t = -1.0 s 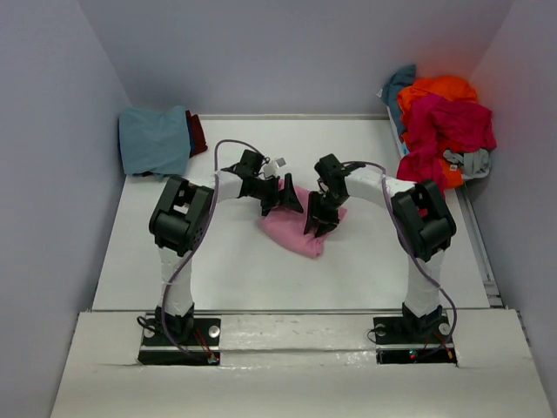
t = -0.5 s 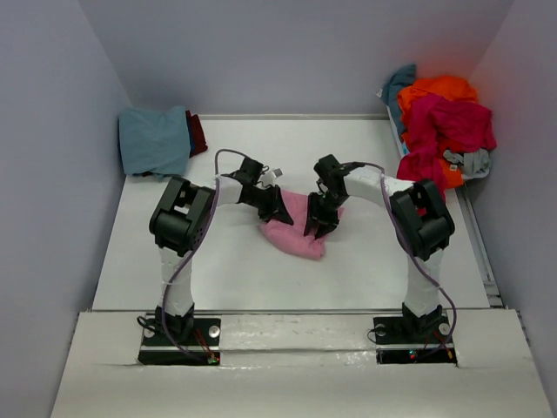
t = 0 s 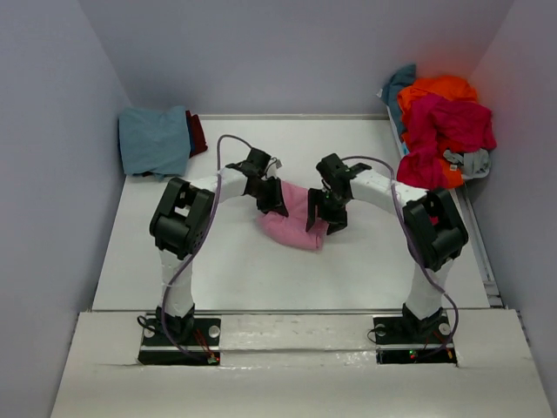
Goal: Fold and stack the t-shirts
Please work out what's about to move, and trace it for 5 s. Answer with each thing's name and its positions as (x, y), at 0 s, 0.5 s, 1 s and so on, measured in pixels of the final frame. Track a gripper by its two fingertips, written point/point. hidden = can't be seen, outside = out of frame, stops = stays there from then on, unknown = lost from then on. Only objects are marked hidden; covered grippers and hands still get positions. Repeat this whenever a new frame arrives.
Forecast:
pink t-shirt: (295, 217) (267, 169) (221, 133) (184, 120) (164, 100) (123, 87) (152, 111) (158, 121) (158, 124) stops
robot's left gripper: (284, 214)/(286, 214) (259, 170)/(261, 169) (217, 120)/(220, 119) (180, 114)/(183, 112) (165, 97)/(167, 96) (121, 81)/(123, 79) (163, 119)/(164, 118) (163, 127)/(165, 125) (150, 136)/(163, 125) (139, 123)/(155, 110) (153, 109)/(167, 99)
robot's right gripper: (307, 230)/(326, 233) (318, 226)/(338, 229) (322, 234)/(341, 237) (322, 239)/(341, 241) (322, 240)/(341, 242) (323, 236)/(343, 236) (323, 240)/(343, 240) (320, 241)/(340, 241) (322, 245)/(342, 244) (323, 249)/(342, 249) (309, 233)/(327, 233)

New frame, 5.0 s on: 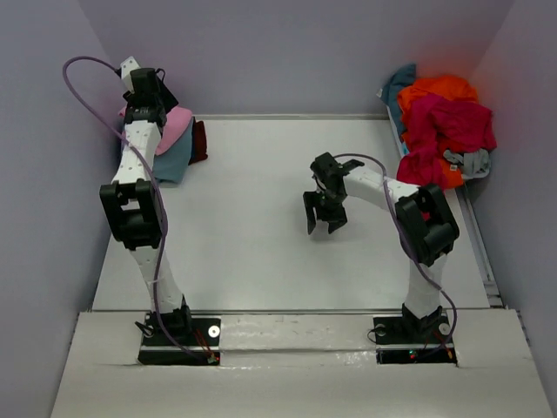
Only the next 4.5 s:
robot's left gripper: (153, 109)/(167, 99) (156, 113)/(169, 102) (159, 157)/(170, 145) (144, 132)/(156, 120) (144, 143)/(155, 130) (141, 157)/(153, 141) (140, 142)/(154, 127) (141, 128)/(158, 114) (219, 149)/(240, 142) (224, 173)/(246, 168)
robot's right gripper: (309, 233)/(327, 232) (307, 217)/(326, 216) (308, 217)/(327, 216) (309, 218)/(328, 217) (313, 224)/(332, 223) (314, 231)/(333, 230) (314, 226)/(334, 226) (317, 215)/(338, 215) (315, 194)/(339, 195) (314, 193)/(340, 194)

